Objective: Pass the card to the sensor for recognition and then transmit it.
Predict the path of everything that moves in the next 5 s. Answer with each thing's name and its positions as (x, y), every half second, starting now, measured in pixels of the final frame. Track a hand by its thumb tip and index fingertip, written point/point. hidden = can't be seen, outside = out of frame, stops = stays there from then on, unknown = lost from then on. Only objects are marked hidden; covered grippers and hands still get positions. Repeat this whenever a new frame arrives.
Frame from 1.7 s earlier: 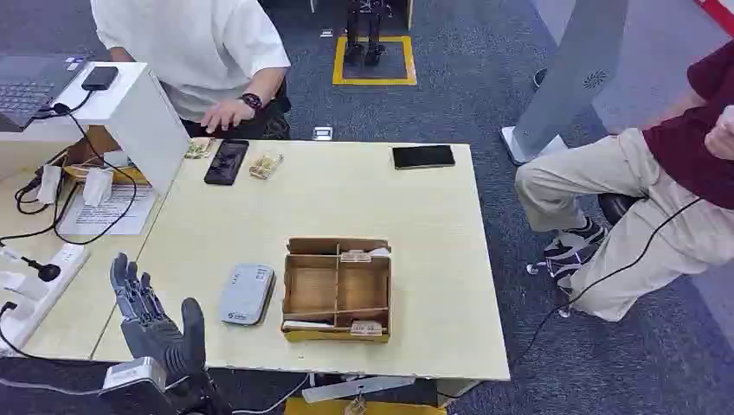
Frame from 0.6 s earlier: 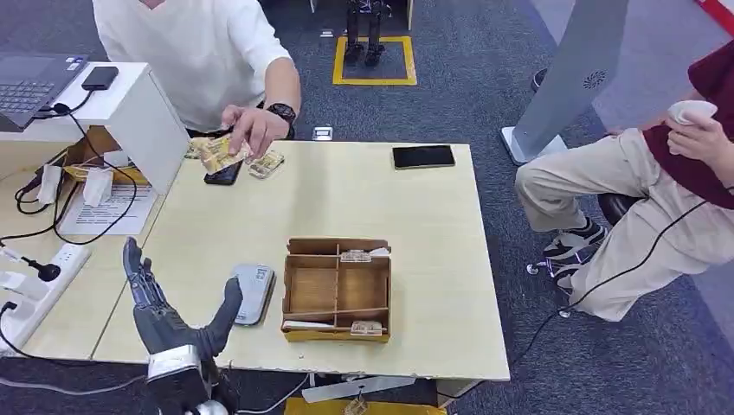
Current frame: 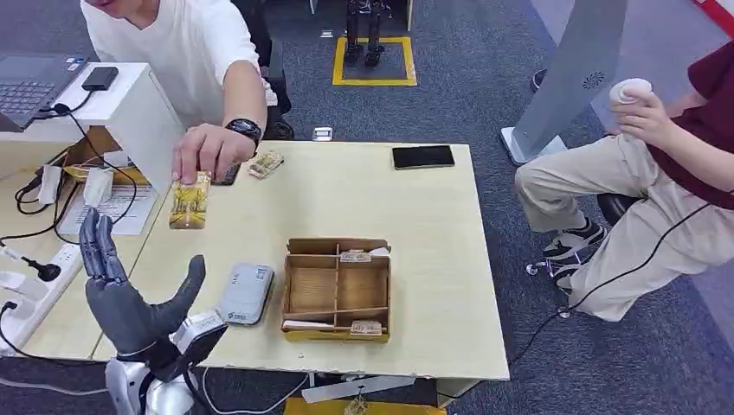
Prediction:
yellow printed card: (189, 201) (177, 189) (165, 178) (169, 173) (171, 175) (174, 178) (206, 205) (225, 226) (228, 237) (229, 239) (203, 244)
robot hand: (198, 257)/(105, 218) (183, 229)/(129, 197) (167, 201)/(153, 175) (161, 188)/(158, 179) (167, 189)/(165, 179) (174, 191)/(173, 180) (202, 215)/(202, 206) (218, 234)/(219, 226) (221, 245)/(222, 237) (222, 247)/(223, 239) (198, 252)/(199, 245)
human hand with wristwatch on the left: (177, 173)/(187, 183) (167, 165)/(178, 173) (157, 157)/(169, 162) (188, 150)/(197, 156) (238, 166)/(247, 168) (288, 183)/(298, 180) (309, 189)/(318, 185) stops
human hand holding controller on the right: (628, 92)/(611, 107) (629, 78)/(612, 91) (630, 64)/(614, 76) (632, 64)/(615, 75) (632, 89)/(618, 101) (633, 113)/(620, 127) (630, 135)/(618, 152) (628, 152)/(614, 167) (636, 161)/(623, 177) (653, 178)/(641, 192) (651, 188)/(639, 200)

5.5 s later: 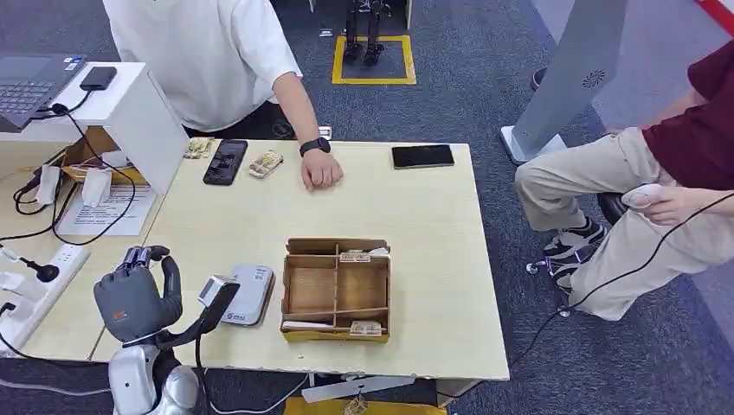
yellow printed card: (171, 249) (171, 264) (186, 273) (200, 279) (207, 285) (215, 288) (223, 289) (225, 284) (206, 249) (202, 205) (224, 181)
gray card reader: (247, 293) (247, 293) (237, 293) (230, 294) stops
robot hand: (167, 258)/(167, 251) (167, 271)/(167, 263) (181, 280)/(181, 272) (194, 287)/(194, 279) (202, 293)/(202, 285) (212, 297)/(212, 289) (221, 300)/(221, 291) (224, 295)/(223, 286) (203, 257)/(199, 249) (199, 215)/(192, 207) (216, 194)/(209, 185)
human hand with wristwatch on the left: (309, 189)/(318, 185) (277, 206)/(285, 211) (233, 241)/(238, 255) (242, 238)/(247, 253) (283, 210)/(289, 220) (290, 201)/(296, 211) (288, 197)/(295, 208) (272, 188)/(281, 201) (214, 164)/(224, 177) (218, 161)/(223, 175) (234, 158)/(239, 169)
human hand holding controller on the right: (643, 195)/(632, 207) (631, 198)/(619, 209) (626, 198)/(614, 209) (620, 201)/(608, 211) (611, 204)/(599, 215) (619, 188)/(606, 197) (630, 166)/(617, 174) (636, 139)/(621, 146) (614, 99)/(598, 105) (594, 88)/(580, 95) (607, 79)/(592, 84)

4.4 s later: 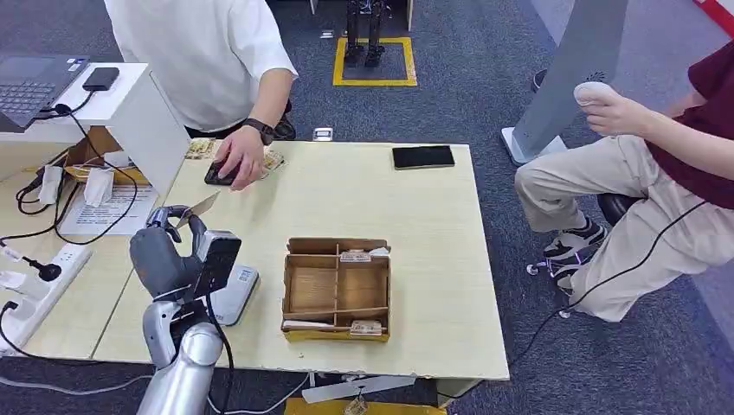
yellow printed card: (197, 210) (220, 186) (242, 162) (206, 151) (197, 150) stops
robot hand: (195, 219)/(188, 211) (213, 198)/(206, 189) (231, 178)/(224, 167) (248, 197)/(187, 152) (247, 229)/(164, 173) (256, 270)/(173, 208) (288, 308)/(221, 227) (326, 344)/(276, 240) (356, 360)/(326, 257) (372, 355)/(367, 278) (380, 359)/(397, 292)
human hand with wristwatch on the left: (214, 162)/(220, 177) (231, 158)/(236, 170) (248, 155)/(252, 164) (202, 139)/(205, 148) (191, 136)/(194, 145) (192, 130)/(205, 141) (193, 132)/(208, 143) (194, 137)/(209, 147) (193, 140)/(208, 149) (187, 142)/(196, 155) (212, 140)/(216, 153)
human hand holding controller on the right: (592, 89)/(578, 97) (604, 81)/(589, 87) (617, 72)/(601, 76) (696, 84)/(679, 95) (726, 106)/(714, 115) (732, 102)/(728, 115) (723, 93)/(718, 106) (711, 84)/(701, 97) (701, 80)/(688, 92) (694, 84)/(680, 94) (682, 89)/(669, 98)

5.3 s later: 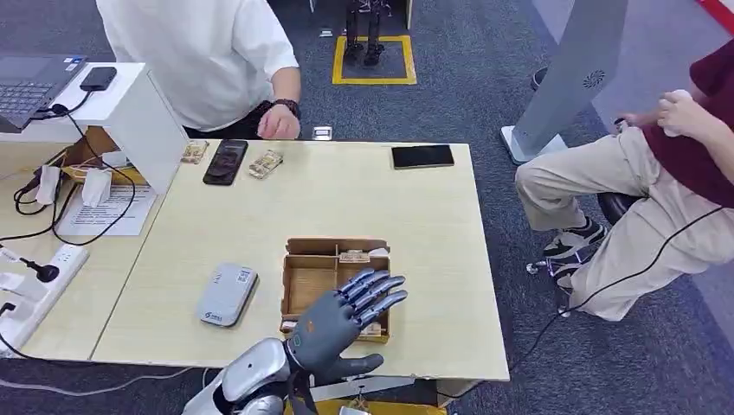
tan printed card: (366, 330) (366, 330) (366, 330) (366, 330) (366, 331) (366, 337) (368, 339) (367, 318) (338, 289) (306, 245) (288, 228)
robot hand: (382, 359)/(406, 295) (372, 354)/(403, 295) (366, 352)/(399, 299) (364, 354)/(398, 300) (363, 350)/(394, 304) (367, 345)/(385, 322) (372, 342)/(380, 332) (361, 318)/(365, 306) (323, 284)/(327, 274) (291, 241)/(292, 229) (274, 222)/(274, 212)
human hand with wristwatch on the left: (259, 134)/(267, 138) (286, 155)/(295, 156) (296, 166)/(305, 166) (296, 167)/(305, 167) (295, 166)/(305, 166) (295, 167)/(305, 167) (295, 167)/(305, 167) (296, 167)/(305, 167) (291, 158)/(299, 164) (275, 165)/(299, 178) (276, 188)/(302, 196)
human hand holding controller on the right: (672, 94)/(659, 102) (660, 102)/(647, 109) (653, 107)/(640, 114) (651, 109)/(637, 116) (651, 108)/(637, 116) (654, 102)/(640, 110) (659, 92)/(646, 101) (662, 80)/(649, 91) (641, 69)/(628, 78) (615, 56)/(601, 62) (578, 60)/(564, 65)

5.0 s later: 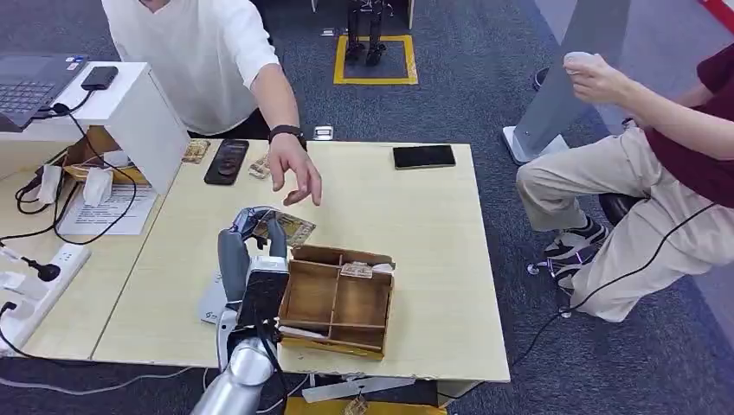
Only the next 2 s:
tan printed card: (288, 228) (273, 197) (233, 172) (211, 163) (194, 155)
robot hand: (274, 222)/(274, 212) (259, 191)/(256, 182) (224, 179)/(213, 164) (205, 185)/(165, 156) (189, 190)/(127, 150)
human hand with wristwatch on the left: (276, 188)/(302, 196) (279, 191)/(299, 200) (245, 172)/(249, 181) (215, 152)/(218, 160) (190, 136)/(193, 142)
human hand holding controller on the right: (578, 60)/(564, 65) (572, 67)/(557, 75) (580, 70)/(564, 78) (587, 72)/(569, 80) (592, 73)/(573, 81)

